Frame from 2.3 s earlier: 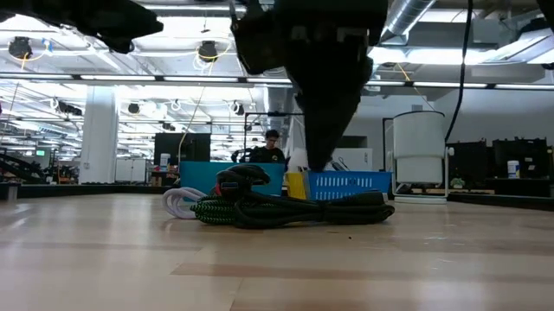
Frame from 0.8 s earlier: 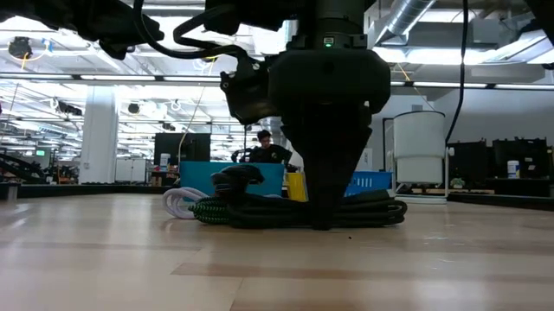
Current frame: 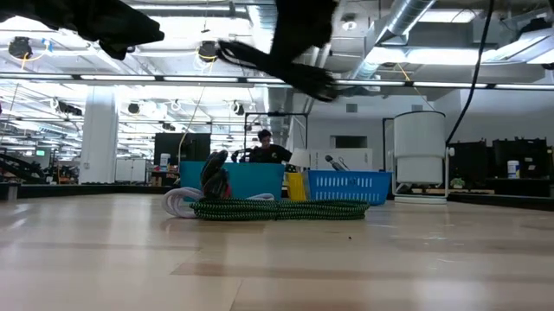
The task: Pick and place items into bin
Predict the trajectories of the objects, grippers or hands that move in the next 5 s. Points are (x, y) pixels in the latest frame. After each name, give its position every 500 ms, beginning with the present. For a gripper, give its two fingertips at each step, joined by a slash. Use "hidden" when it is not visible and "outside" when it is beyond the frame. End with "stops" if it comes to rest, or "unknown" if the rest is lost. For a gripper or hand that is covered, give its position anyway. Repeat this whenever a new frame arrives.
black cable bundle: (277, 69) (248, 73) (250, 76) (249, 74) (246, 96) (227, 143) (199, 168) stops
robot's right gripper: (274, 70)/(275, 73) (241, 70)/(243, 71) (243, 72)/(247, 75) (242, 71)/(246, 74) (242, 71)/(246, 74) (240, 70)/(247, 74) (240, 70)/(248, 75) (259, 88)/(265, 92) (256, 55)/(261, 63) (268, 107)/(274, 109) (281, 159)/(289, 161)

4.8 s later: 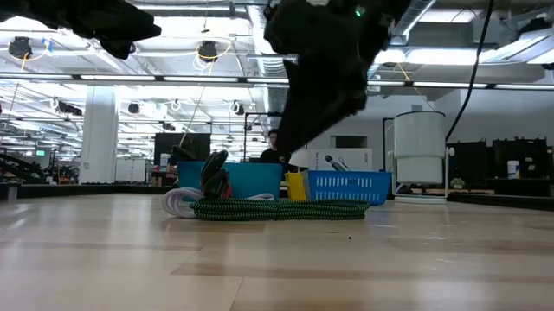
green braided cable bundle: (280, 210) (283, 210) (289, 208) (305, 207) (297, 209) (275, 155) (252, 98) (236, 93) hidden hidden hidden
black cable with red strap: (216, 178) (220, 179) (242, 184) (257, 186) (261, 187) stops
white cable bundle: (218, 203) (218, 203) (221, 202) (238, 200) (247, 199) stops
robot's left gripper: (161, 30)/(156, 22) (161, 30)/(156, 22) (161, 30)/(156, 22) (161, 30)/(156, 22) (161, 30)/(156, 22) (161, 30)/(156, 22) (161, 30)/(156, 21) (161, 29)/(156, 21) (161, 29)/(156, 21) (160, 42)/(154, 35) (187, 50)/(182, 43)
robot's right gripper: (281, 147)/(288, 149) (291, 186)/(298, 187) (311, 217)/(318, 216) (327, 228)/(329, 227) (314, 219)/(314, 219) (255, 136)/(255, 136) (252, 98)/(252, 98) (237, 94)/(239, 96) (238, 106)/(245, 111) (234, 76)/(246, 80) (306, 66)/(315, 66)

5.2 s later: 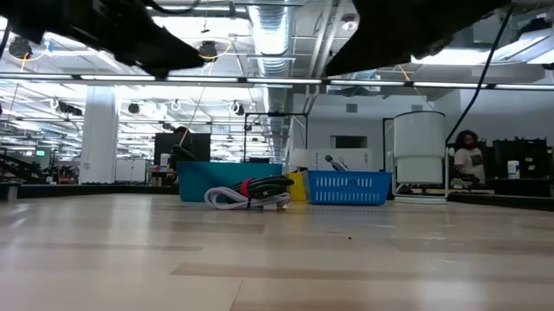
robot's left gripper: (202, 59)/(198, 54) (216, 105)/(209, 102) (230, 142)/(221, 147) (241, 135)/(233, 141) (241, 136)/(230, 140) (242, 137)/(229, 141) (247, 142)/(226, 146) (251, 179)/(230, 185) (258, 189)/(237, 197) (257, 184)/(238, 191) (267, 172)/(249, 179)
robot's right gripper: (327, 70)/(337, 68) (344, 75)/(354, 72) stops

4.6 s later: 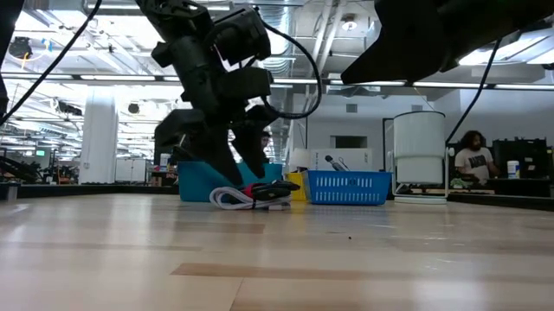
black cable with red strap: (262, 192) (262, 192) (262, 192) (259, 192) (252, 190) (252, 185) (256, 166) (265, 124) (240, 123) hidden hidden
white cable bundle: (250, 200) (250, 200) (250, 200) (248, 200) (241, 199) (240, 199) (235, 199) stops
robot's left gripper: (260, 179)/(241, 187) (265, 173)/(246, 181) (263, 175)/(246, 181) (260, 187)/(242, 193) (252, 198)/(240, 203) (247, 200)/(240, 202) (257, 179)/(249, 181) (265, 134)/(260, 134) (240, 128)/(238, 128) (233, 132)/(232, 131) (239, 129)/(236, 122)
robot's right gripper: (345, 78)/(355, 75) (345, 78)/(355, 75) (345, 78)/(355, 75) (344, 78)/(355, 75) (344, 78)/(355, 75) (344, 78)/(355, 75) (344, 78)/(355, 75) (343, 82)/(353, 80) (343, 87)/(352, 87) (342, 96)/(352, 101) (344, 104)/(352, 108)

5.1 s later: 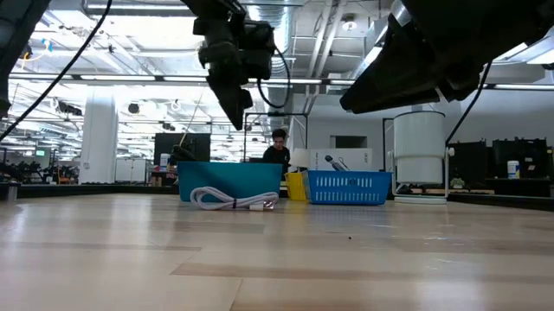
white cable bundle: (235, 199) (235, 199) (235, 199) (236, 199) (233, 199) (212, 194) (214, 149) (240, 108) (248, 109) hidden hidden
robot's left gripper: (239, 129)/(235, 120) (226, 168)/(215, 161) (237, 182)/(225, 176) (229, 213)/(216, 210) (216, 217)/(209, 217) (176, 212)/(175, 212) (187, 151)/(187, 151) (236, 105)/(236, 105) (236, 117)/(236, 117) (240, 117)/(240, 118) (266, 54)/(266, 49)
robot's right gripper: (344, 105)/(352, 109) (339, 111)/(347, 112) (334, 114)/(342, 114) (333, 115)/(341, 115) (334, 115)/(342, 115) stops

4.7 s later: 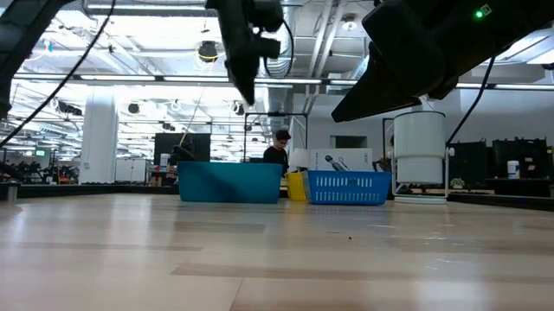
robot's left gripper: (247, 110)/(248, 109) (266, 7)/outside outside (180, 28)/(177, 19) (151, 35)/(145, 26) (152, 59)/(148, 51) (152, 61)/(148, 53) (152, 63)/(148, 54) (154, 78)/(153, 70) (154, 95)/(153, 88) (154, 95)/(153, 88)
robot's right gripper: (335, 117)/(343, 116) (337, 119)/(345, 118) (333, 113)/(341, 112) (306, 48)/(317, 48) (286, 46)/(295, 45) (296, 1)/(304, 7) (375, 9)/(379, 17) (410, 33)/(403, 46) (482, 11)/(457, 26) (481, 34)/(457, 47) (483, 51)/(459, 64)

